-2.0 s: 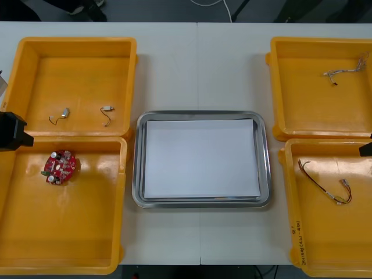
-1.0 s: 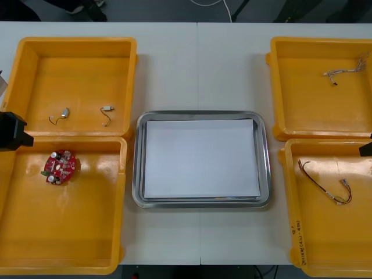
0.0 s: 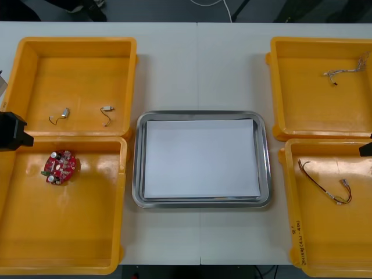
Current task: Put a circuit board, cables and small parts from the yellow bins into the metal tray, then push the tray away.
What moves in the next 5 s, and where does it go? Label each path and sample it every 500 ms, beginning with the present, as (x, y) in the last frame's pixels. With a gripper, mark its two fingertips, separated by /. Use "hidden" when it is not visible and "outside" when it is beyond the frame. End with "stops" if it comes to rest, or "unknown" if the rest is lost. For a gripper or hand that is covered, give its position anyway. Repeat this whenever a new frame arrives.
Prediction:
robot's left gripper: (31, 143)/(8, 145) (31, 143)/(8, 145) (31, 143)/(8, 145) (31, 143)/(8, 145) (31, 143)/(8, 145) (31, 143)/(8, 145) (34, 149)/(11, 151) (35, 150)/(12, 152) (31, 166)/(8, 168) (38, 172)/(15, 174) (45, 174)/(24, 176)
robot's right gripper: (360, 153)/outside (360, 153)/outside (360, 153)/outside (360, 153)/outside (360, 153)/outside (360, 153)/outside (360, 153)/outside (366, 146)/outside (361, 157)/outside (353, 182)/outside (342, 185)/(360, 182)

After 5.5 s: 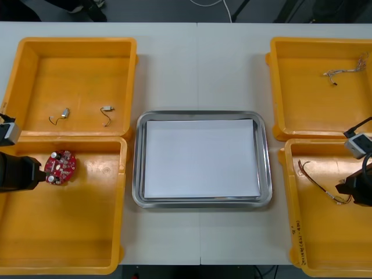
red and black wire harness: (326, 187) (326, 187) (326, 187) (326, 187) (326, 187) (327, 185) (333, 185) (348, 174) (368, 158) (371, 133) (364, 131)
robot's left gripper: (45, 178)/(24, 180) (50, 182)/(29, 183) (59, 182)/(40, 183) (60, 181)/(40, 182) (62, 179)/(43, 181) (63, 179)/(45, 181) (55, 180)/(55, 180) (53, 182)/(53, 182) (30, 173)/(30, 173) (33, 168)/(26, 169) (42, 167)/(20, 169)
robot's right gripper: (337, 188)/(352, 179) (323, 195)/(337, 185) (320, 198)/(333, 188) (318, 199)/(331, 188) (324, 194)/(326, 193) (324, 192)/(325, 191) (332, 195)/(332, 194) (353, 186)/(354, 185) outside outside outside

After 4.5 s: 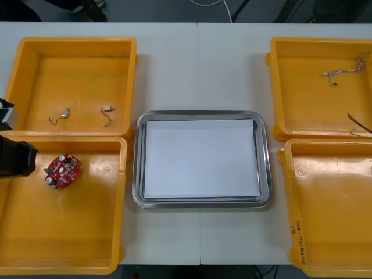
round red circuit board: (63, 171) (63, 171) (63, 171) (63, 171) (63, 171) (63, 171) (64, 171) (64, 171) (64, 171) (64, 173) (65, 181)
red and black wire harness: (371, 133) (364, 131) (341, 141) (318, 149) (302, 152) (299, 153) (297, 151) stops
robot's left gripper: (33, 168)/(26, 169) (42, 167)/(20, 169) (51, 162)/(31, 165) (52, 168)/(33, 171) (58, 175)/(39, 177) (61, 177)/(43, 179) (60, 180)/(41, 182) (61, 182)/(43, 182) (55, 182)/(50, 182) (55, 182)/(50, 182) (55, 188)/(50, 188)
robot's right gripper: outside outside (347, 150)/(347, 150) (322, 155)/(322, 154) (309, 156)/(309, 156) (306, 157)/(306, 156) (302, 155)/(303, 155) stops

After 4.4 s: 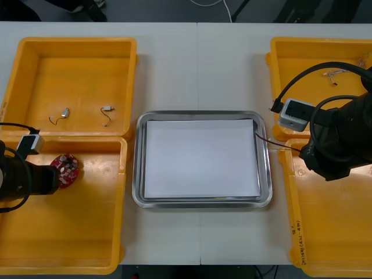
round red circuit board: (63, 171) (64, 180) (65, 188) (66, 195) (66, 197) stops
robot's left gripper: (55, 182)/(50, 182) (54, 188)/(49, 188) (56, 197)/(51, 197) (57, 206)/(52, 206) (59, 210)/(48, 210) (58, 210)/(38, 210) (45, 201)/(24, 201) (44, 186)/(23, 186) (46, 173)/(24, 180) (49, 165)/(28, 175) (42, 171)/(24, 183)

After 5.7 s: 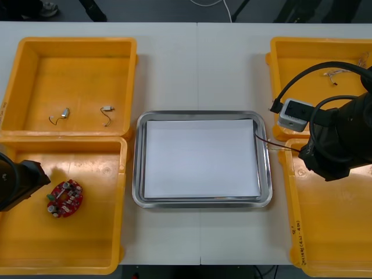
round red circuit board: (66, 199) (66, 199) (66, 199) (65, 201) (65, 205) (60, 203) (48, 198) (47, 186) (73, 174) (102, 171) (124, 167)
robot's left gripper: (48, 181)/(31, 194) (53, 183)/(36, 195) (57, 189)/(41, 201) (57, 190)/(41, 201) (53, 195)/(51, 196) (45, 203)/(43, 204) (35, 189)/(33, 191) (30, 174)/(27, 175) (67, 156)/(64, 157) (97, 153)/(95, 153) (121, 145)/(119, 145)

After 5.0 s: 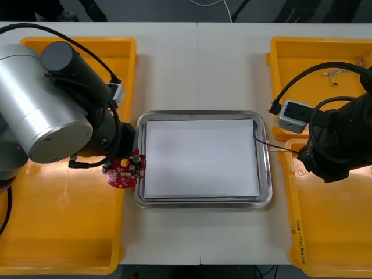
round red circuit board: (124, 167) (151, 163) (157, 167) (164, 172) (165, 176) stops
red and black wire harness: (295, 153) (295, 153) (295, 153) (295, 153) (295, 153) (295, 153) (283, 156) (266, 164) (251, 173) (237, 183) (223, 181)
robot's left gripper: (121, 145)/(119, 145) (147, 141)/(145, 141) (159, 146)/(157, 146) (163, 151)/(161, 150) (164, 158)/(162, 157) (172, 160)/(155, 156) (175, 160)/(157, 157) (171, 145)/(152, 142) (150, 127)/(129, 126) (110, 108)/(87, 109) (73, 89)/(50, 92)
robot's right gripper: (300, 157)/(300, 156) (299, 157)/(300, 156) (299, 157)/(300, 156) (299, 157)/(300, 156) (299, 157)/(300, 156) (299, 157)/(300, 156) (290, 159)/(291, 158) (259, 170)/(260, 169) (240, 184)/(241, 183) (241, 186)/(242, 185) (230, 182)/(230, 182)

